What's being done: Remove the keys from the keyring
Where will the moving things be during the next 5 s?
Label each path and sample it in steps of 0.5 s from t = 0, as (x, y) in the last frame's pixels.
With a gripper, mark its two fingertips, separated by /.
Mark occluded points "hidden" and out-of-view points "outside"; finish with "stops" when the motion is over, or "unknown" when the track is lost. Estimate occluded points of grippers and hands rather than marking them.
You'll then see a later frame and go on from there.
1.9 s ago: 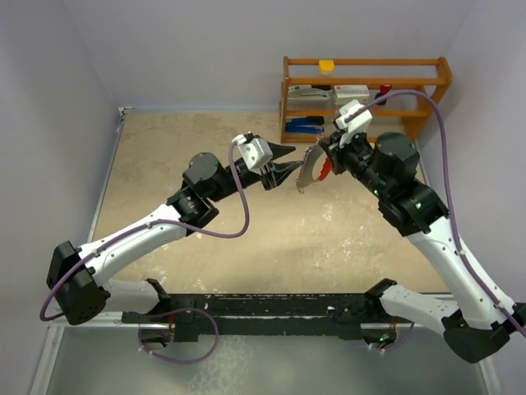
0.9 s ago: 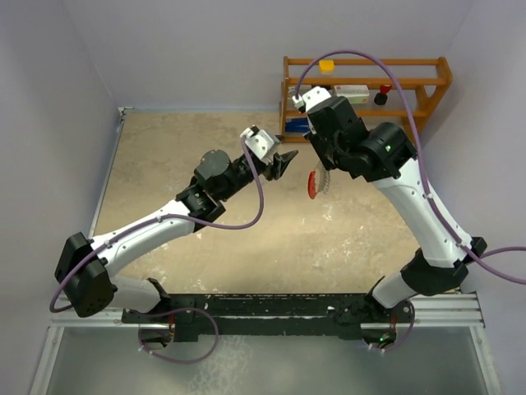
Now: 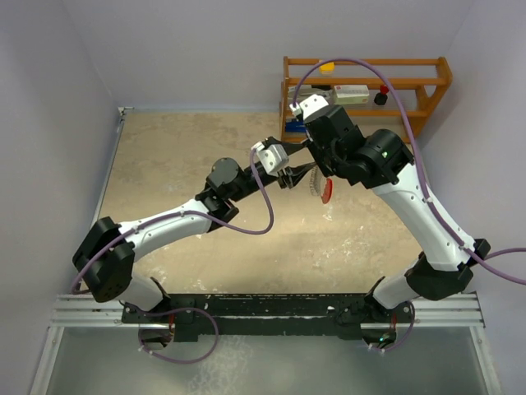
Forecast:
metal keyring plate with red handle: (321, 183) (321, 182) (320, 179) (317, 179) (309, 178) (312, 175) (311, 174) (311, 174) (311, 171) (310, 168) (308, 173)
robot's left gripper: (307, 146)/(316, 161) (310, 145)/(319, 161) (312, 147)/(322, 162) (310, 143)/(320, 156) (308, 141)/(317, 152) (309, 143)/(317, 152) (316, 149)/(318, 151) (318, 150)/(318, 151) (313, 140)/(313, 141) stops

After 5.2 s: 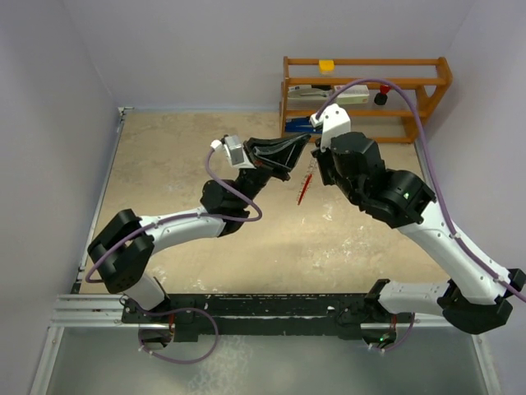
metal keyring plate with red handle: (307, 179) (310, 179) (319, 176) (315, 176) (312, 180) (314, 176) (316, 176) (317, 173) (312, 168) stops
robot's left gripper: (308, 133)/(309, 133) (309, 137)/(310, 139) (301, 138)/(309, 147) (307, 146)/(315, 157) (314, 147)/(322, 159) (317, 147)/(323, 156) (322, 149)/(325, 154) (327, 150)/(328, 152) (318, 139)/(319, 140) stops

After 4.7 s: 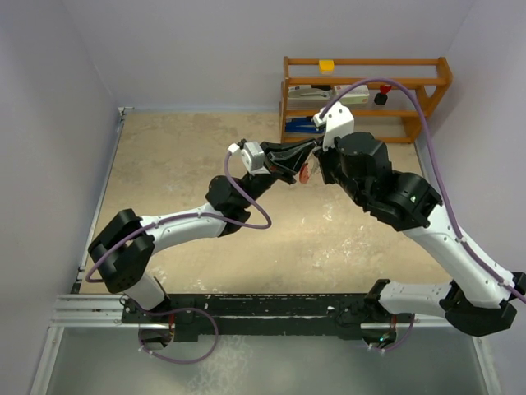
metal keyring plate with red handle: (311, 166) (309, 168) (308, 171) (310, 175) (311, 179) (312, 180) (313, 179) (312, 179) (313, 179) (314, 178) (317, 178)
robot's left gripper: (315, 139)/(316, 140) (314, 140)/(315, 141) (314, 139)/(314, 140) (313, 140)/(314, 142) (305, 140)/(308, 143) (309, 150)/(313, 156) (311, 149)/(317, 157) (317, 149)/(321, 156) (318, 150)/(322, 157) (319, 151)/(322, 158) (324, 153)/(326, 157)

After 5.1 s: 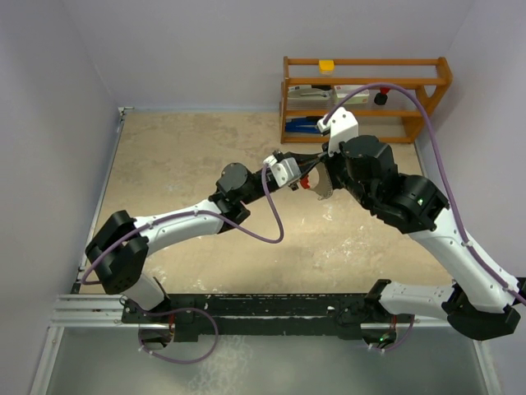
metal keyring plate with red handle: (318, 178) (315, 174) (312, 170) (309, 160) (310, 175) (311, 180) (313, 180) (317, 180) (316, 180) (325, 182) (324, 187)
robot's left gripper: (326, 155)/(327, 157) (325, 153)/(325, 154) (322, 143)/(322, 144) (319, 139)/(320, 140) (304, 144)/(307, 147) (304, 145)/(312, 155) (313, 145)/(322, 158) (316, 148)/(323, 160) (323, 157)/(327, 166) (330, 157)/(333, 164) (335, 159)/(335, 160)

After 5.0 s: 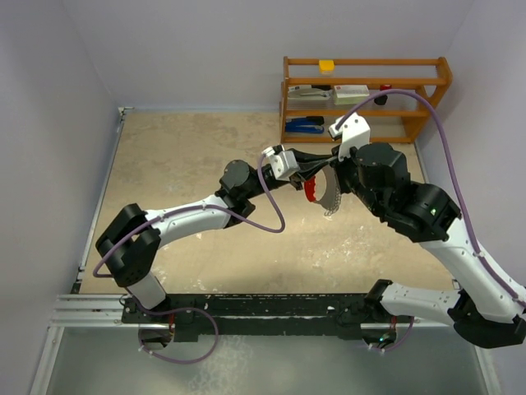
metal keyring plate with red handle: (324, 188) (319, 173) (311, 170) (281, 189) (252, 209) (243, 212) stops
robot's left gripper: (334, 159)/(335, 160) (329, 146)/(329, 147) (318, 141)/(319, 142) (288, 147)/(289, 148) (259, 175)/(260, 175) (244, 182)/(245, 182) (225, 179)/(226, 180) (205, 184)/(223, 184) (195, 177)/(221, 176) (188, 173)/(214, 170) (177, 178)/(205, 173)
robot's right gripper: (334, 162)/(334, 162) (330, 158)/(330, 158) (329, 159)/(329, 159) (326, 160)/(326, 160) (317, 175)/(317, 175) (314, 192)/(314, 192) (300, 205)/(300, 205) (290, 199)/(301, 195) (305, 180)/(324, 174) (335, 180)/(359, 177) (342, 181)/(367, 180)

